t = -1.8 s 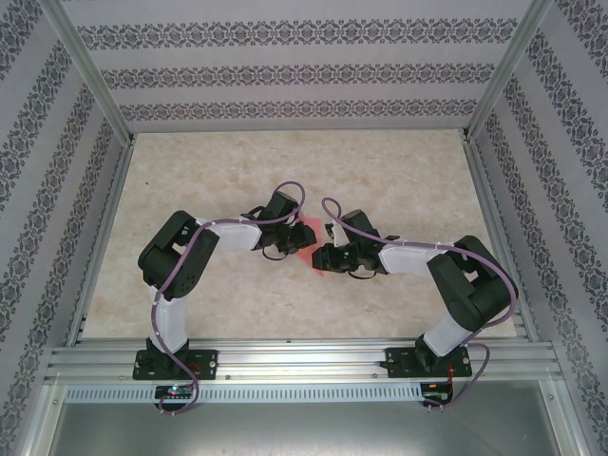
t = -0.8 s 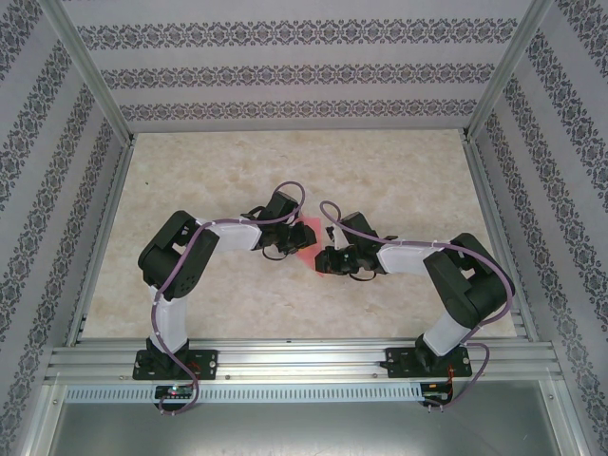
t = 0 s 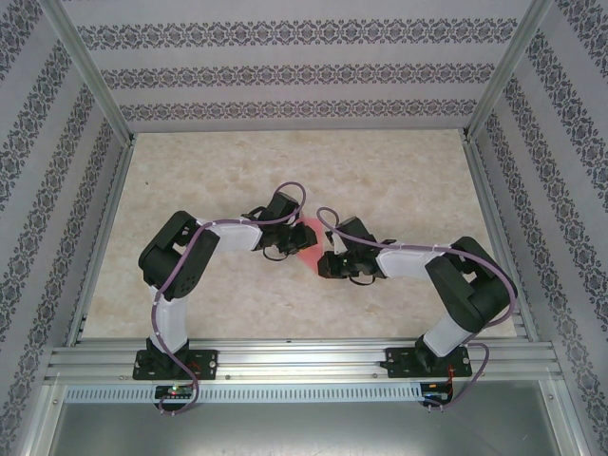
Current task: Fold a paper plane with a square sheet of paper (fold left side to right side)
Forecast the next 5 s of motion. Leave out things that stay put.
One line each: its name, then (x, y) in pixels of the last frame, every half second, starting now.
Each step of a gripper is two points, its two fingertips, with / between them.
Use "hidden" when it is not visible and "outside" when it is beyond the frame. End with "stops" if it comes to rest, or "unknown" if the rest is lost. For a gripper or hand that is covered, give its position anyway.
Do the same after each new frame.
robot's left gripper: (308, 246)/(314, 243) (308, 246)/(314, 243) (308, 246)/(314, 243) (308, 246)/(314, 243) (308, 245)/(314, 242) (305, 235)/(311, 233) (299, 224)/(305, 221) (282, 211)/(289, 208) (310, 238)/(317, 236) stops
robot's right gripper: (318, 272)/(320, 272) (325, 281)/(328, 281) (317, 271)/(320, 272) (314, 271)/(317, 272) (318, 273)/(320, 273) (318, 273)/(319, 273) (318, 272)/(319, 273) (318, 273)/(320, 273) (318, 273)/(320, 273) (322, 270)/(325, 271) (311, 256)/(313, 258)

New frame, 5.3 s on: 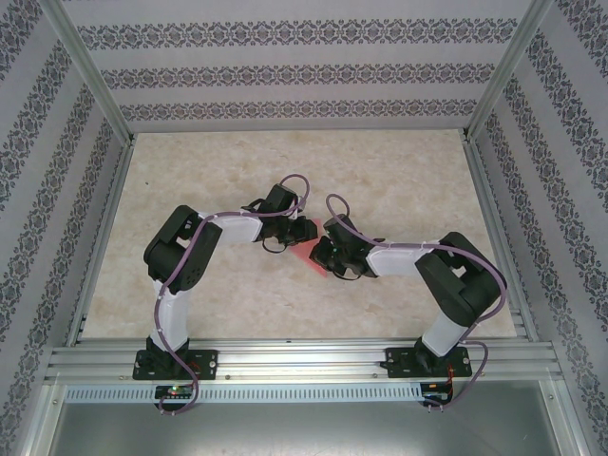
pink folded paper: (308, 242) (308, 242) (308, 242) (308, 242) (308, 242) (308, 242) (305, 230) (301, 221) (299, 220) (301, 217) (304, 213)
robot's left gripper: (309, 239)/(315, 237) (309, 239)/(315, 237) (309, 239)/(315, 236) (306, 231)/(319, 226) (290, 243)/(303, 236) (292, 242)/(304, 235) (281, 236)/(296, 226) (290, 218)/(301, 209) (298, 214)/(301, 212) (299, 213)/(300, 213) (304, 207)/(304, 207)
robot's right gripper: (312, 258)/(313, 259) (314, 267)/(316, 268) (324, 276)/(325, 277) (333, 270)/(343, 274) (317, 246)/(330, 248) (312, 246)/(317, 246) (315, 235)/(315, 235) (311, 222)/(311, 222) (309, 224)/(309, 224) (313, 222)/(317, 223) (318, 242)/(327, 244)

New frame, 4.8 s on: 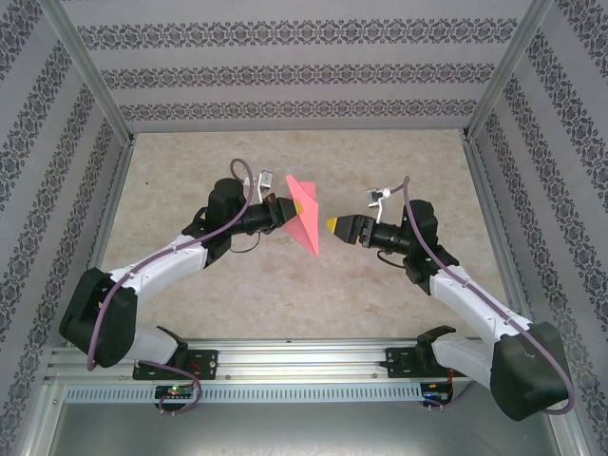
pink folded paper: (302, 214) (306, 212) (309, 211) (313, 210) (315, 212) (317, 231) (314, 238) stops
robot's left gripper: (301, 209)/(301, 209) (308, 207)/(309, 207) (309, 206)/(309, 206) (287, 215)/(298, 209) (201, 222)/(226, 211) (182, 233)/(209, 218) (194, 233)/(220, 219) (260, 234)/(279, 225) (297, 235)/(309, 228) (307, 233)/(307, 233) (296, 234)/(296, 234)
robot's right gripper: (327, 224)/(337, 226) (309, 243)/(314, 245) (311, 242)/(312, 243) (317, 246)/(317, 246) (338, 248)/(338, 248) (330, 253)/(331, 252) (312, 278)/(334, 262) (334, 249)/(365, 245) (345, 246)/(369, 249) (344, 245)/(365, 249) (335, 234)/(349, 236)

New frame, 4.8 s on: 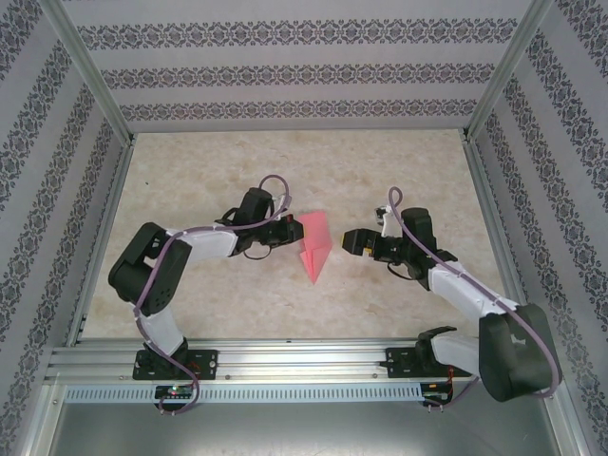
pink folded paper: (314, 242) (313, 243) (311, 244) (310, 244) (311, 246) (313, 248) (313, 249) (314, 248) (313, 246) (307, 249) (300, 253)
robot's left gripper: (305, 234)/(305, 234) (296, 234)/(296, 234) (297, 235)/(298, 235) (297, 235)/(298, 236) (272, 228)/(286, 231) (290, 259)/(306, 267) (293, 272)/(310, 282) (296, 264)/(314, 274) (287, 247)/(308, 257) (287, 250)/(308, 259) (265, 239)/(290, 246)
robot's right gripper: (340, 240)/(358, 245) (327, 226)/(333, 226) (319, 236)/(321, 234) (319, 238)/(319, 238) (319, 242)/(319, 242) (324, 245)/(324, 245) (322, 246)/(322, 246) (323, 248)/(323, 248) (320, 238)/(321, 238) (316, 238)/(316, 238) (292, 233)/(292, 233)

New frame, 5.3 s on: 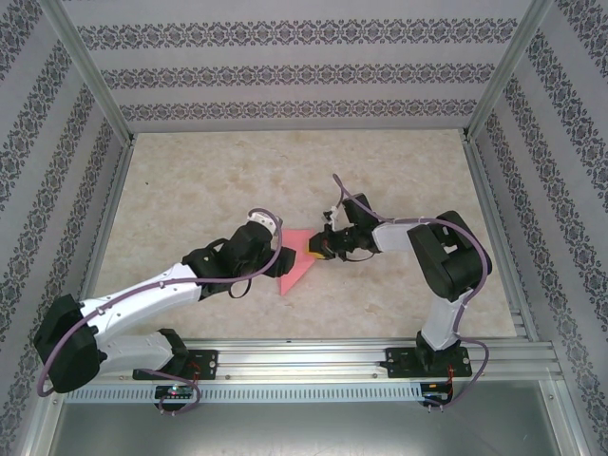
robot's left gripper: (266, 246)/(289, 253) (287, 273)/(308, 284) (289, 276)/(310, 287) (287, 278)/(307, 289) (299, 270)/(320, 283) (292, 267)/(314, 281) (297, 277)/(316, 290) (296, 279)/(312, 289) (297, 280)/(308, 287) (301, 280)/(306, 282) (299, 282)/(300, 282)
robot's right gripper: (304, 252)/(305, 252) (311, 257)/(311, 257) (311, 257)/(312, 257) (311, 257)/(311, 257) (312, 258)/(313, 259) (312, 259)/(313, 259) (312, 259)/(313, 260) (313, 260)/(313, 260) (312, 260)/(313, 260) (311, 258)/(313, 260) (318, 239)/(325, 245)

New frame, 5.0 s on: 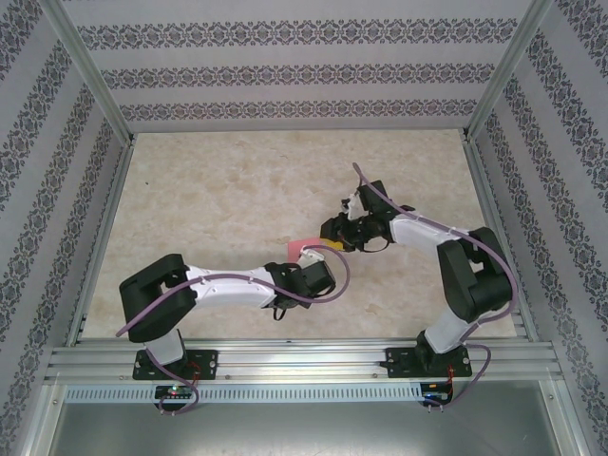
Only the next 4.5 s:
robot's left gripper: (299, 282)/(300, 282) (291, 281)/(292, 281) (298, 278)/(299, 278) (300, 277)/(300, 277) (299, 277)/(301, 277) (296, 278)/(303, 277) (286, 260)/(294, 258) (286, 261)/(294, 258) (291, 258)/(297, 256) (296, 256)/(296, 256)
robot's right gripper: (318, 239)/(326, 244) (324, 245)/(332, 250) (310, 257)/(317, 260) (303, 263)/(311, 267) stops

